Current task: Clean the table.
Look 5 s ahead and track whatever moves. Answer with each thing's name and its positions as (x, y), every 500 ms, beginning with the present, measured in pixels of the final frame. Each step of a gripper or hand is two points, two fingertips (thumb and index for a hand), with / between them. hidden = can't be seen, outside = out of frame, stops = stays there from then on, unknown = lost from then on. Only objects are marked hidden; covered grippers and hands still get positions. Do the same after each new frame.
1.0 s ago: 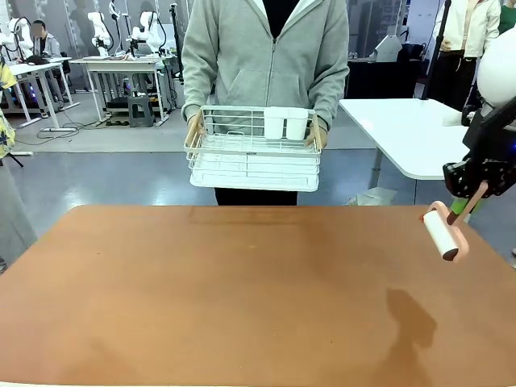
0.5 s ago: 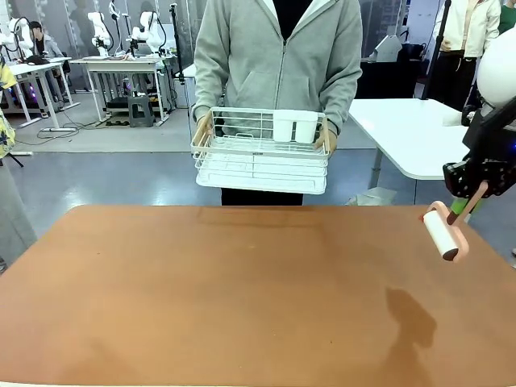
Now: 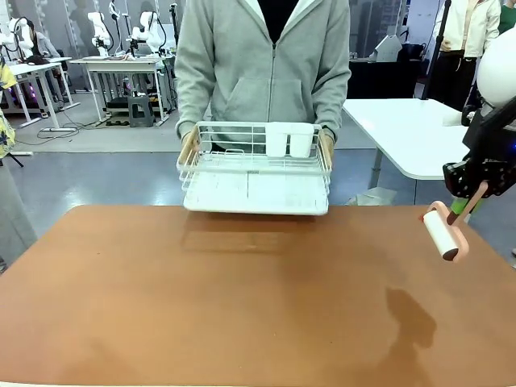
white wire dish rack: (256, 169) (261, 212) (260, 219) (259, 225) stops
pink lint roller: (451, 225) (451, 225) (451, 225) (451, 225) (451, 225) (451, 225) (451, 220) (447, 214) (436, 216) (424, 225) (419, 232)
hand on the left: (198, 149)/(186, 164) (185, 189)/(175, 201) (183, 193)/(173, 206) (181, 198)/(170, 210) (212, 191)/(205, 197) (228, 187)/(223, 192) (231, 186)/(226, 192) (224, 186)/(220, 192) (214, 189)/(210, 197) (209, 190)/(206, 200) (208, 190)/(204, 200)
hand on the right: (319, 153)/(327, 167) (335, 184)/(343, 197) (334, 191)/(343, 203) (333, 198)/(343, 210) (334, 189)/(340, 196) (331, 185)/(336, 190) (329, 184)/(334, 189) (315, 183)/(320, 189) (301, 183)/(305, 190) (297, 184)/(301, 191) (295, 184)/(299, 191)
robot's right gripper: (468, 210)/(457, 210) (468, 210)/(457, 210) (468, 210)/(457, 210) (468, 210)/(457, 210) (468, 210)/(457, 210) (468, 210)/(457, 210) (468, 210)/(457, 210) (466, 202)/(455, 198) (448, 198)/(442, 192) (434, 219)/(430, 212) (430, 225)/(426, 218)

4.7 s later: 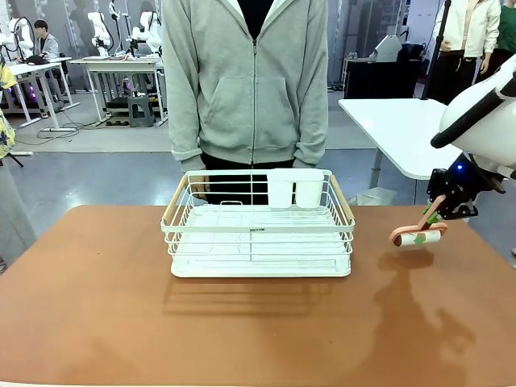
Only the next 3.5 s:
pink lint roller: (421, 228) (418, 234) (419, 238) (420, 242) (421, 247) (422, 253) stops
robot's right gripper: (432, 221)/(428, 214) (430, 228)/(425, 219) (439, 234)/(424, 209) (450, 236)/(431, 206) (462, 242)/(439, 209) stops

